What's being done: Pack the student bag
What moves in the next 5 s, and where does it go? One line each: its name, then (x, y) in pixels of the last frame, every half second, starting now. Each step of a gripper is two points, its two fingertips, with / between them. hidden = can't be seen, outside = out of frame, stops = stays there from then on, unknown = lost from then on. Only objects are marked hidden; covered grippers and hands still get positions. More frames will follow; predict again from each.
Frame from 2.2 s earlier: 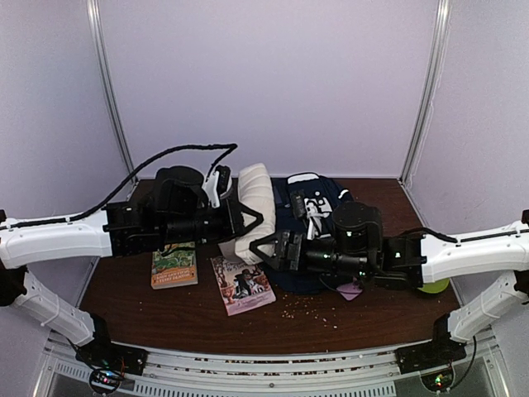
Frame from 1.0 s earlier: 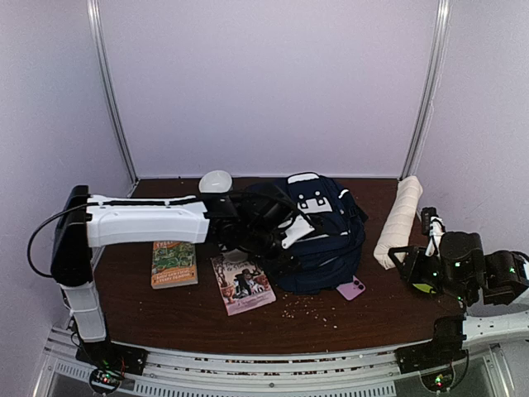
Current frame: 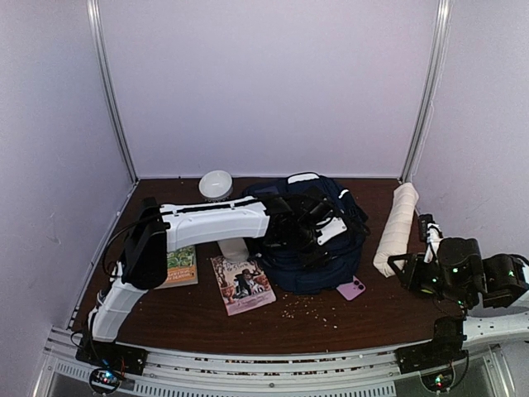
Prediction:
cream quilted pouch: (397, 230) (396, 229) (394, 229) (376, 230) (370, 231) (376, 234) (380, 235) (379, 235) (378, 234) (375, 235) (346, 254)
navy backpack: (306, 232) (306, 232) (306, 232) (299, 226) (299, 229) (302, 231) (303, 232) (302, 232) (300, 229) (298, 226) (296, 225)
robot's left gripper: (316, 247)/(325, 265) (317, 247)/(326, 264) (322, 257)/(323, 258) (314, 214)/(315, 215) (315, 226)/(316, 228) (309, 244)/(317, 258) (307, 252)/(315, 266) (286, 240)/(298, 258) (289, 244)/(300, 260) (291, 236)/(292, 239) (289, 211)/(291, 213)
robot's right gripper: (391, 259)/(394, 259) (391, 258)/(394, 259) (389, 259)/(392, 259) (374, 261)/(376, 261) (371, 264)/(373, 263) (376, 265)/(379, 265) (381, 267)/(383, 266) (381, 266)/(383, 266) (378, 266)/(380, 266) (377, 267)/(380, 267) (355, 283)/(356, 283)

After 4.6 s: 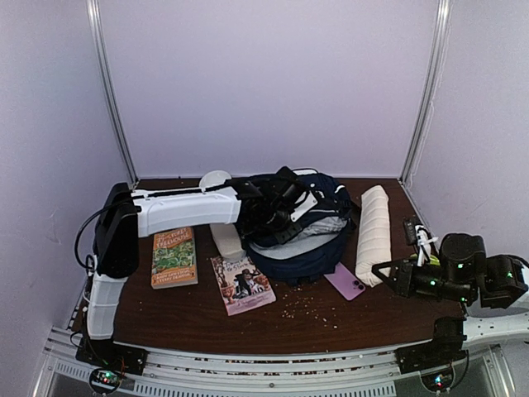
cream quilted pouch: (374, 236) (335, 261) (324, 247) (316, 233) (315, 228) (317, 229) (319, 234) (315, 233) (310, 230) (312, 227) (314, 227)
navy backpack: (298, 226) (295, 224) (293, 229) (290, 232) (289, 233) stops
robot's left gripper: (290, 225)/(292, 227) (290, 208)/(292, 210) (285, 198)/(287, 200) (289, 204)/(291, 206) (290, 202)/(292, 204) (300, 201)/(303, 202) (300, 200)/(303, 201) (299, 195)/(302, 196) (295, 194)/(298, 195) (296, 198)/(299, 200) (296, 198)/(299, 199)
robot's right gripper: (374, 268)/(377, 268) (344, 293)/(346, 292) (326, 272)/(328, 272) (314, 247)/(316, 249) (310, 239)/(318, 246) (318, 244)/(334, 259) (315, 245)/(328, 259) (319, 240)/(322, 243) (308, 240)/(310, 242) (314, 230)/(323, 241) (315, 245)/(329, 257)

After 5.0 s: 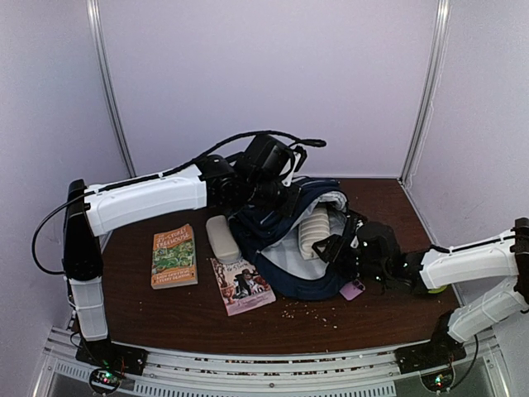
cream quilted pouch: (314, 227) (313, 224) (315, 214) (312, 216) hidden hidden hidden hidden hidden hidden hidden
beige glasses case: (222, 240) (222, 240) (222, 240) (222, 240) (220, 241) (220, 241) (220, 241) (219, 241) (207, 241) (220, 213) (252, 207)
robot's left gripper: (296, 198)/(299, 199) (297, 201)/(299, 202) (297, 204)/(300, 205) (291, 200)/(300, 203) (224, 182)/(260, 187) (198, 230)/(228, 227) (201, 243)/(231, 240) (204, 245)/(233, 240) (201, 245)/(219, 242) (213, 219)/(232, 210) (240, 213)/(258, 202)
robot's right gripper: (315, 245)/(329, 257) (320, 249)/(324, 252) (322, 227)/(328, 233) (337, 221)/(351, 232) (376, 236)/(389, 244) (366, 248)/(380, 254) (366, 245)/(380, 251) (366, 245)/(379, 251) (363, 242)/(377, 248) (299, 253)/(320, 252) (264, 238)/(292, 239)

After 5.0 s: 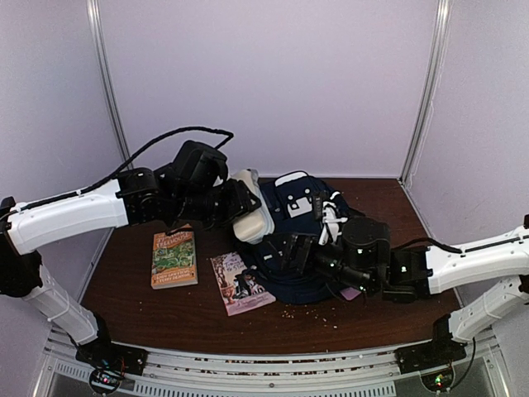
beige glasses case: (252, 207) (252, 205) (251, 204) (281, 198) (318, 190) (377, 213) (392, 228) (392, 231) (391, 232) (375, 238) (349, 251)
robot's left gripper: (240, 213)/(259, 202) (241, 211)/(259, 199) (242, 212)/(259, 199) (237, 210)/(264, 190) (189, 179)/(218, 160) (281, 223)/(299, 248) (296, 240)/(306, 269) (294, 240)/(301, 267) (295, 248)/(296, 249) (281, 202)/(283, 203) (291, 197)/(292, 198)
robot's right gripper: (265, 238)/(293, 239) (248, 229)/(277, 233) (247, 221)/(269, 226) (251, 218)/(264, 221) (316, 207)/(328, 210) (386, 229)/(396, 233) (397, 241)/(407, 245) (397, 241)/(407, 245) (398, 241)/(407, 245) (387, 247)/(394, 251) (358, 259)/(365, 264)

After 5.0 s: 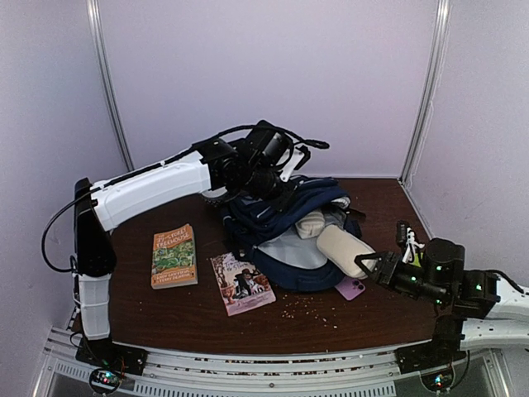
beige glasses case: (347, 251) hidden hidden hidden (293, 245) (296, 250) hidden hidden hidden hidden hidden
robot's left gripper: (291, 197)/(293, 198) (298, 203)/(299, 204) (301, 208)/(302, 209) stops
robot's right gripper: (356, 260)/(363, 264) (323, 258)/(332, 264) (306, 247)/(313, 254) (294, 234)/(301, 242) (294, 232)/(308, 248) (303, 238)/(320, 253) (309, 264)/(320, 269) (299, 253)/(305, 256) (291, 231)/(298, 236) (292, 245)/(306, 257) (287, 256)/(295, 263)

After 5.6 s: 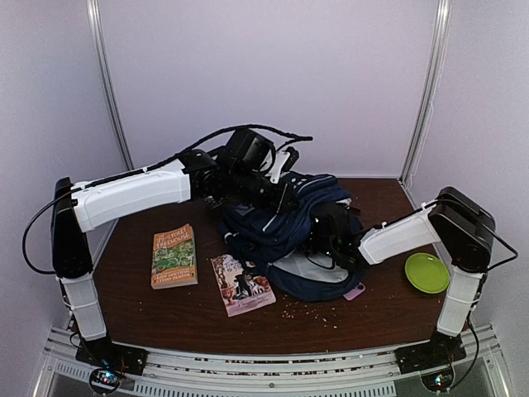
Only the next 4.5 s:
robot's left gripper: (297, 206)/(298, 206) (295, 206)/(297, 206) (288, 214)/(289, 215) (230, 203)/(262, 213) (134, 251)/(163, 242) (137, 273)/(156, 255) (143, 274)/(157, 257) (146, 273)/(156, 261) (150, 274)/(158, 264) (139, 282)/(154, 266)
robot's right gripper: (279, 223)/(284, 229) (292, 220)/(304, 232) (352, 241)/(367, 249) (374, 234)/(389, 241) (294, 237)/(314, 238) (194, 244)/(215, 246) (191, 263)/(206, 266) (188, 270)/(199, 274) (198, 274)/(201, 275) (231, 295)/(232, 295)

